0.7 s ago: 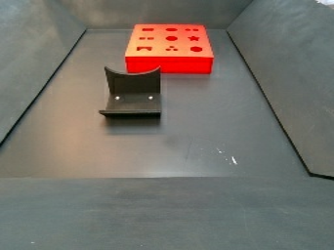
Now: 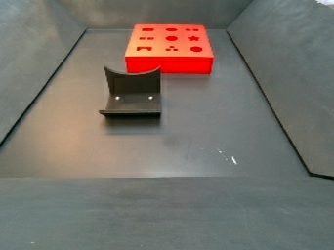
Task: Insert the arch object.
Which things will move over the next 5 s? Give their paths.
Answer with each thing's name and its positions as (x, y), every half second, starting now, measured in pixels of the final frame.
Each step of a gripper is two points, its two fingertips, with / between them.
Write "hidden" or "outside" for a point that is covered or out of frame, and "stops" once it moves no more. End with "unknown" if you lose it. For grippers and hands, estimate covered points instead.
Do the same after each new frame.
blue-grey arch peg: hidden hidden (151, 9) (151, 9) (150, 9) (144, 13) (139, 18) (141, 26) (142, 27) (142, 28) (144, 33)
robot gripper: outside outside (156, 4)/(147, 3) (154, 6)/(148, 3) (152, 6)/(149, 3) (143, 11)/(143, 8) (138, 16)/(139, 13) (139, 24)/(141, 21) (140, 25)/(142, 22) (140, 25)/(142, 22) (143, 30)/(144, 27)

